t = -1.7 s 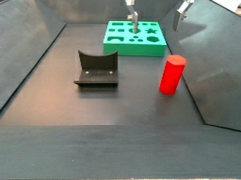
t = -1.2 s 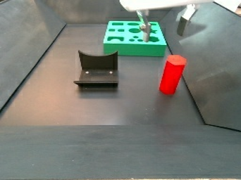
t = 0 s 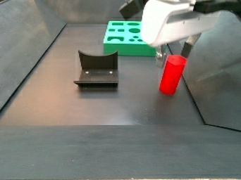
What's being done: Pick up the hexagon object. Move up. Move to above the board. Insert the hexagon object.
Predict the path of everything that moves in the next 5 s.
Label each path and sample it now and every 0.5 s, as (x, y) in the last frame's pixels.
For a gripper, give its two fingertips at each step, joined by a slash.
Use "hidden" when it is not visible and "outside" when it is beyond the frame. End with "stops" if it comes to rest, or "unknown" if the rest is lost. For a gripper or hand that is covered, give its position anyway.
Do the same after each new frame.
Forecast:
red hexagonal peg: (172, 75) (173, 75) (174, 75) (176, 76) (178, 71) (181, 60) (185, 47) (191, 27) (194, 16) hidden hidden
gripper: (161, 67)/(182, 58) (162, 76)/(182, 66) (169, 73)/(178, 69) (171, 74)/(179, 70) (173, 71)/(182, 66) (176, 58)/(186, 54) (179, 45)/(188, 40) (185, 23)/(194, 19) outside outside outside

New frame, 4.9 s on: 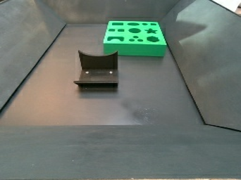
red hexagonal peg: hidden hidden hidden hidden hidden (144, 7) (149, 17) (153, 21) (155, 24) stops
gripper: outside outside outside outside outside (137, 1)/(148, 1) (143, 13)/(154, 12) (147, 17)/(158, 16) (148, 19)/(159, 19) (150, 21)/(160, 20) (150, 20)/(160, 20)

